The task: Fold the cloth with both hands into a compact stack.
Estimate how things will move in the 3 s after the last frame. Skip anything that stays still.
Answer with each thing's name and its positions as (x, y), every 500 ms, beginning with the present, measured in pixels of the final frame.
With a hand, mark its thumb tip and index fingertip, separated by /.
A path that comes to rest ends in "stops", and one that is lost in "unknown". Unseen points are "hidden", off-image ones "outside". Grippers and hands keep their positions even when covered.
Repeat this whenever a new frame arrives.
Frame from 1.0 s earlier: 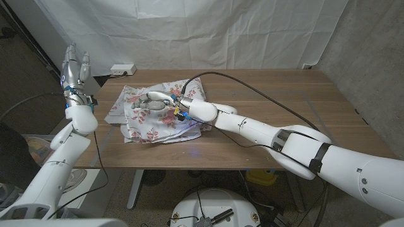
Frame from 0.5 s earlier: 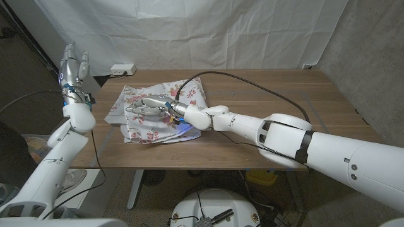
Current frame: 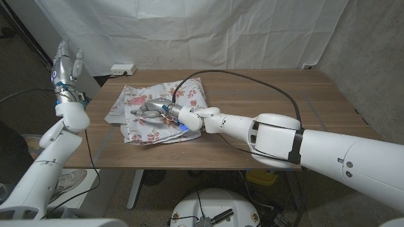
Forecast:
left robot hand: (80, 49)/(66, 38) (79, 48)/(65, 37) (79, 47)/(65, 37) (83, 50)/(69, 39) (88, 52)/(76, 43) (88, 55)/(78, 47) (90, 57)/(80, 49)
right robot hand: (136, 113)/(131, 112) (139, 123)/(135, 118) (142, 126)/(139, 119) (145, 118)/(140, 111) (146, 102)/(141, 96) (154, 88)/(151, 84) (162, 79)/(158, 76)

